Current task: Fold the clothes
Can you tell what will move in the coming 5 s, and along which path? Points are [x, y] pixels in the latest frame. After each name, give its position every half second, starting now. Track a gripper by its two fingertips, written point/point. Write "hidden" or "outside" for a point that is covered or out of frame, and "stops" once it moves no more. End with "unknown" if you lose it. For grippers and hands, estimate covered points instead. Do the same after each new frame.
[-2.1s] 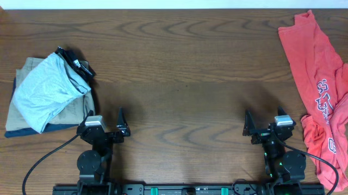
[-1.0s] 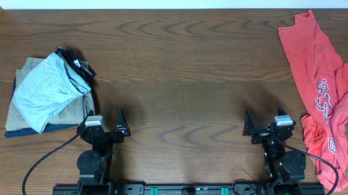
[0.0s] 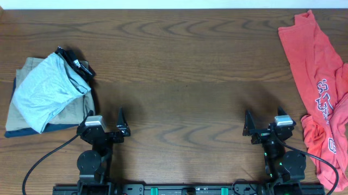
red printed T-shirt: [322, 93] [322, 93] [322, 93] [322, 93] [322, 93] [313, 93] [283, 96] [273, 96] [273, 96] [261, 93] [243, 90]
robot's left gripper: [93, 112]/[121, 109] [93, 112]/[121, 109] [97, 123]/[124, 120] [106, 120]/[132, 118] [108, 120]/[134, 118] [108, 120]/[134, 118] [107, 118]/[133, 115] [108, 109]/[133, 106] [145, 102]/[167, 100] [196, 114]/[211, 113] [180, 98]/[180, 98]
robot's right gripper: [247, 111]/[276, 107] [248, 111]/[277, 108] [254, 109]/[284, 109] [267, 97]/[297, 102] [297, 118]/[316, 132] [276, 115]/[276, 115] [201, 97]/[203, 96] [221, 95]/[243, 94] [255, 99]/[279, 107] [255, 101]/[280, 109] [259, 106]/[285, 115]

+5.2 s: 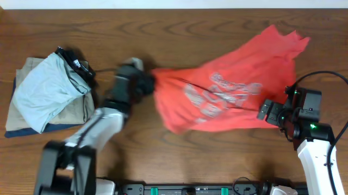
red printed T-shirt: [237, 88] [190, 86] [190, 86] [181, 83] [173, 83] [173, 83] [168, 88] [163, 94] [159, 99] stops
robot's left gripper: [148, 73]/[149, 73] [137, 113]/[155, 100] [162, 121]/[179, 115] [137, 112]/[137, 111] [138, 120]/[153, 109] [174, 128]/[191, 121] [173, 129]/[173, 129] [126, 144]/[127, 144] [105, 143]/[106, 142] stops
robot's right gripper: [261, 106]/[286, 115] [261, 106]/[287, 116] [261, 107]/[287, 117] [261, 108]/[287, 117] [261, 108]/[287, 117] [261, 108]/[287, 118] [261, 108]/[287, 118] [257, 112]/[282, 122] [254, 86]/[274, 92] [226, 88]/[243, 87] [238, 84]/[238, 84]

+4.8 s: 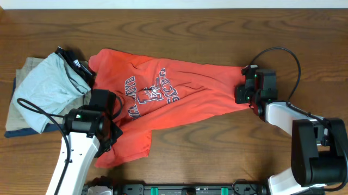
red printed T-shirt: [159, 99] [162, 99] [169, 99] [169, 99] [169, 99] [170, 100] [171, 103] [172, 103] [172, 100] stops
robot's left gripper: [105, 142]/[106, 142] [105, 142]/[106, 142] [106, 141]/[106, 141] [106, 140]/[106, 140] [106, 140]/[106, 140] [106, 141]/[106, 140] [106, 140]/[106, 140] [106, 138]/[107, 137] [109, 116]/[111, 114] [110, 121]/[113, 119] [109, 127]/[112, 125]
robot's right gripper: [237, 87]/[237, 87] [256, 55]/[258, 55] [260, 79]/[279, 84] [252, 87]/[267, 90] [253, 89]/[253, 89] [276, 77]/[276, 77] [274, 97]/[274, 97] [273, 105]/[274, 105] [260, 76]/[269, 80] [267, 102]/[279, 107] [267, 105]/[275, 109]

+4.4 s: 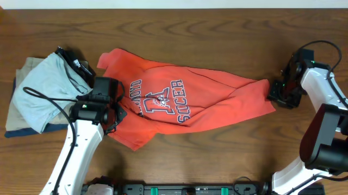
red printed T-shirt: [172, 100] [172, 100] [172, 100] [173, 100] [182, 100] [184, 100] [184, 100] [182, 83] [198, 78] [200, 86] [207, 57]
robot's left gripper: [110, 120]/[113, 118] [109, 126]/[112, 124] [109, 128]/[112, 125] [109, 130]/[111, 128] [108, 134]/[122, 124] [122, 121]/[136, 113] [130, 121]/[130, 121] [117, 69]/[117, 69] [75, 58]/[76, 58] [86, 42]/[87, 42] outside
robot's right gripper: [267, 100]/[278, 105] [265, 106]/[276, 111] [263, 111]/[266, 112] [267, 116]/[267, 116] [299, 110]/[299, 110] [298, 109]/[298, 109] [298, 110]/[298, 110] [311, 92]/[311, 92] [347, 69]/[347, 69] [347, 58]/[347, 58] outside

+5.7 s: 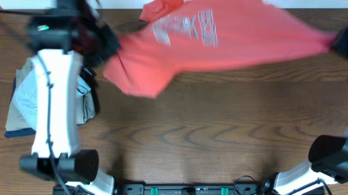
red printed T-shirt: [209, 39] [209, 73] [208, 82] [205, 74] [204, 69] [204, 69] [204, 69] [207, 79] [209, 88] [209, 94] [209, 95]
robot's left gripper: [116, 54]/[117, 54] [134, 130]/[134, 130] [128, 125]/[129, 125] [121, 79]/[122, 78] [116, 99]/[129, 91] [112, 106]/[127, 97] [119, 111]/[127, 106] [124, 114]/[124, 113] [121, 128]/[122, 127] [111, 127]/[117, 124] [135, 120]/[145, 119]
robot's right gripper: [332, 49]/[332, 49] [301, 116]/[301, 116] [306, 116]/[306, 116] [305, 82]/[305, 82] [290, 85]/[300, 91] [283, 102]/[292, 106] [289, 105]/[289, 105] [291, 111]/[291, 111] [304, 128]/[304, 128] [303, 129]/[304, 129] [305, 103]/[315, 112]

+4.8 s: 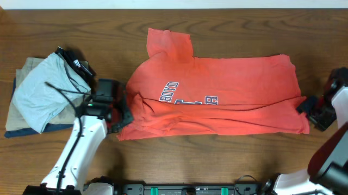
robot's left gripper: [122, 120]/[129, 117] [148, 124]/[159, 124] [155, 127]/[166, 128] [160, 125]/[171, 127] [167, 131]/[176, 134] [166, 132]/[170, 133] [167, 122]/[168, 122] [157, 85]/[172, 88] [145, 112]/[159, 114] [135, 120]/[149, 120] [133, 125]/[147, 124]
robot's right gripper: [302, 112]/[316, 124] [299, 103]/[310, 111] [297, 105]/[306, 112] [297, 105]/[306, 112] [297, 105]/[306, 112] [296, 105]/[306, 113] [296, 105]/[305, 113] [296, 105]/[306, 113] [297, 104]/[307, 113] [298, 103]/[305, 109] [297, 97]/[297, 97]

